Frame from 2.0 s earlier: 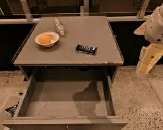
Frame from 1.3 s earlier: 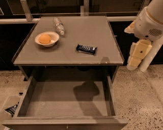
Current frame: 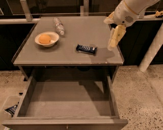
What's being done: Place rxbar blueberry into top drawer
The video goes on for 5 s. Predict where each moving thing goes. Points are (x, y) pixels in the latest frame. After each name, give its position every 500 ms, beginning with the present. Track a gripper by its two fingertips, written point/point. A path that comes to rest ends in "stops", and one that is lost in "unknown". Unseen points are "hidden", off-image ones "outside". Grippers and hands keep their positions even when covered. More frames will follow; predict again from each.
robot gripper: (104, 21)/(110, 49) (101, 29)/(107, 54) (96, 39)/(102, 60) (83, 31)/(88, 53) (79, 29)/(84, 52) (76, 29)/(82, 52) (72, 27)/(78, 49) (76, 23)/(81, 47) (81, 27)/(85, 51) (86, 31)/(89, 55) (84, 33)/(86, 57)

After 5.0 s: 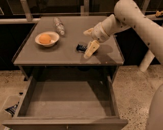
dark blue snack bar: (87, 49) (87, 49) (87, 49) (87, 49) (87, 49) (87, 49) (87, 49) (87, 50) (88, 53) (88, 54) (87, 54)
robot gripper: (84, 33)/(86, 57) (84, 34)/(84, 58) (84, 36)/(84, 60) (84, 38)/(84, 61) (84, 40)/(85, 63) (83, 41)/(85, 64) (83, 43)/(85, 63) (82, 45)/(85, 63) (81, 49)/(83, 62) (80, 50)/(81, 59) (78, 50)/(78, 57)

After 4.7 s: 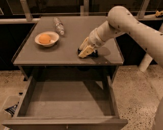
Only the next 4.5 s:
dark blue snack bar: (88, 53) (87, 55) (85, 60) (85, 73) (85, 81) (84, 86) (83, 90) (83, 91) (83, 91) (83, 90)
robot gripper: (80, 49)/(80, 56) (78, 50)/(77, 58) (75, 54)/(75, 64) (75, 67)/(74, 77) (75, 75)/(74, 85) (76, 81)/(75, 90) (76, 86)/(75, 93) (75, 88)/(74, 95) (75, 87)/(74, 94) (75, 86)/(74, 93)

